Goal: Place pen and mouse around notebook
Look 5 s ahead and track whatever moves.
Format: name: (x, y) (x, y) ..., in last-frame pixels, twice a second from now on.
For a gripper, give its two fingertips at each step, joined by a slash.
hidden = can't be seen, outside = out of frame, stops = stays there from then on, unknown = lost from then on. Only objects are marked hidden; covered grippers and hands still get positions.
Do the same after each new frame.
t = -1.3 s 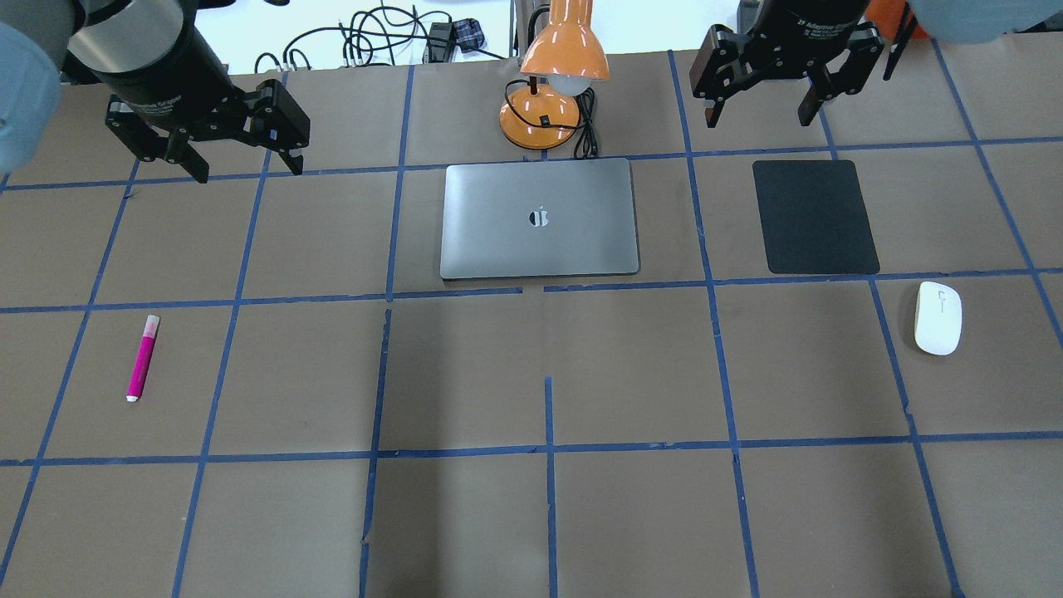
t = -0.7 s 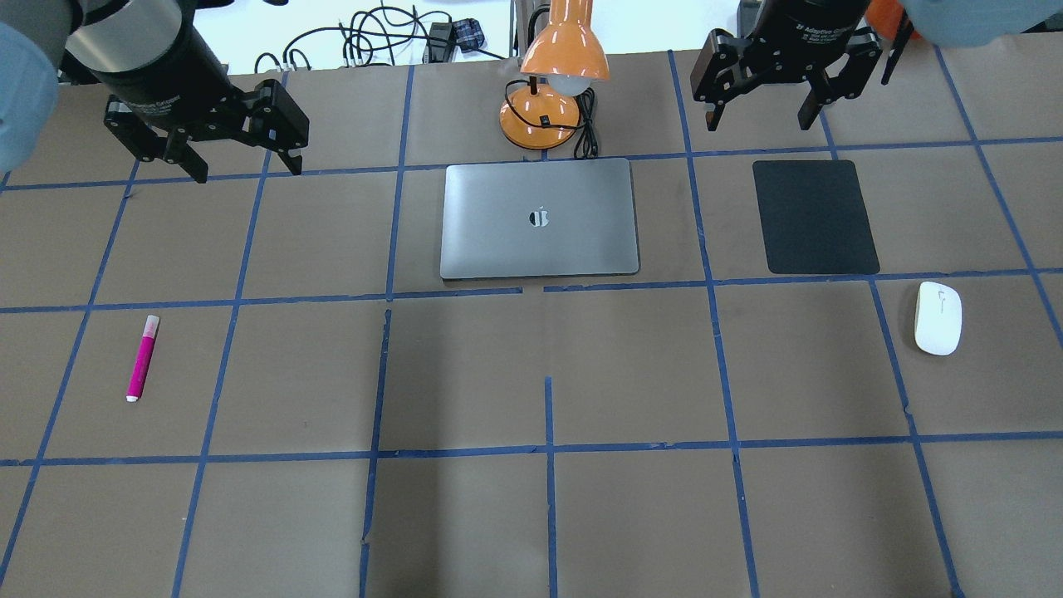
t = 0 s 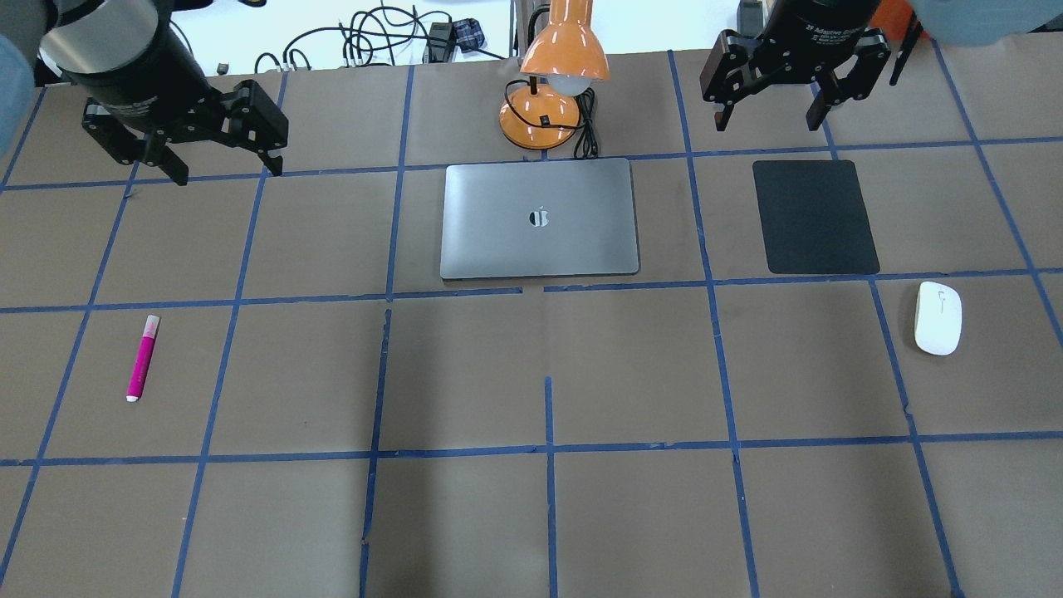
pink marker pen: (143, 359) (143, 359) (143, 359) (143, 359) (142, 359) (139, 358) (162, 347) (259, 326) (383, 318) (506, 322) (547, 346)
white computer mouse: (938, 317) (938, 317) (938, 317) (938, 317) (938, 317) (938, 317) (938, 317) (946, 312) (925, 281) (871, 226) (834, 214)
robot's left gripper: (172, 184)/(258, 174) (77, 238)/(151, 232) (79, 309)/(138, 313) (116, 344)/(168, 349) (131, 349)/(162, 352) (141, 350)/(151, 350) (152, 344)/(163, 342) (250, 312)/(261, 307) (375, 315)/(383, 306) (500, 323)/(504, 311) (539, 354)/(541, 343)
robot's right gripper: (722, 126)/(807, 126) (747, 145)/(830, 146) (873, 193)/(947, 194) (923, 273)/(990, 275) (912, 297)/(977, 303) (910, 310)/(975, 318) (911, 313)/(974, 320) (916, 314)/(965, 319) (922, 276)/(965, 279) (844, 216)/(884, 214) (804, 206)/(840, 202)

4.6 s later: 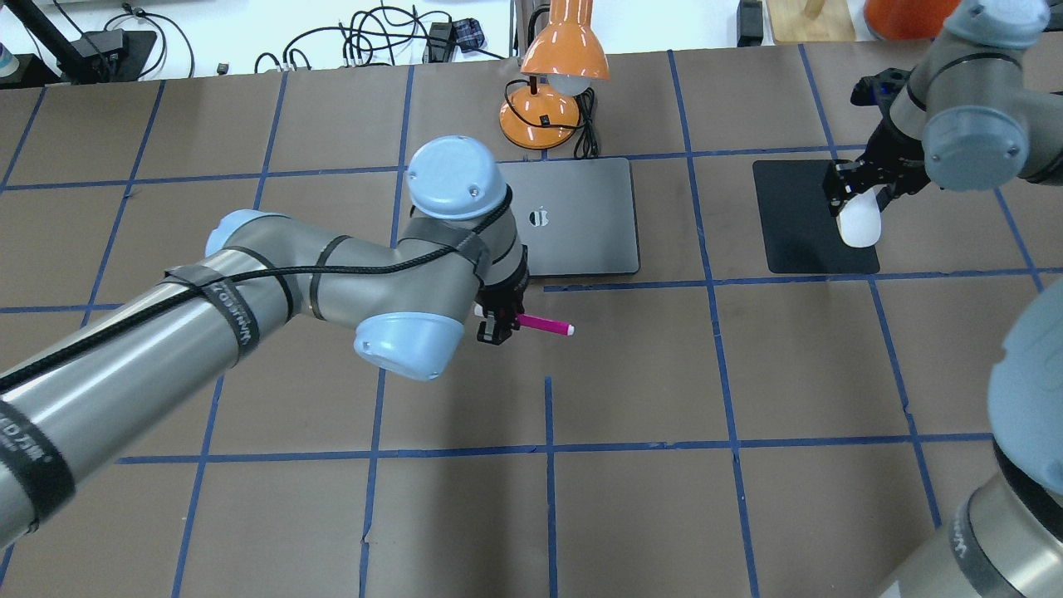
pink marker pen: (530, 322) (551, 352) (551, 361) stops
white computer mouse: (860, 216) (828, 213) (821, 216) stops
robot's left gripper: (517, 328)/(520, 317) (539, 358)/(542, 347) (538, 363)/(541, 351) (512, 348)/(539, 303) (418, 280)/(482, 253) (250, 210)/(335, 195) (220, 222)/(308, 210) (218, 223)/(306, 210) stops
robot's right gripper: (831, 210)/(869, 207) (802, 208)/(838, 204) (796, 215)/(834, 212) (798, 191)/(854, 184) (767, 149)/(835, 143) (714, 155)/(803, 155) (714, 154)/(803, 155) (718, 148)/(808, 147) (717, 145)/(807, 144) (728, 141)/(818, 144) (736, 136)/(827, 140)

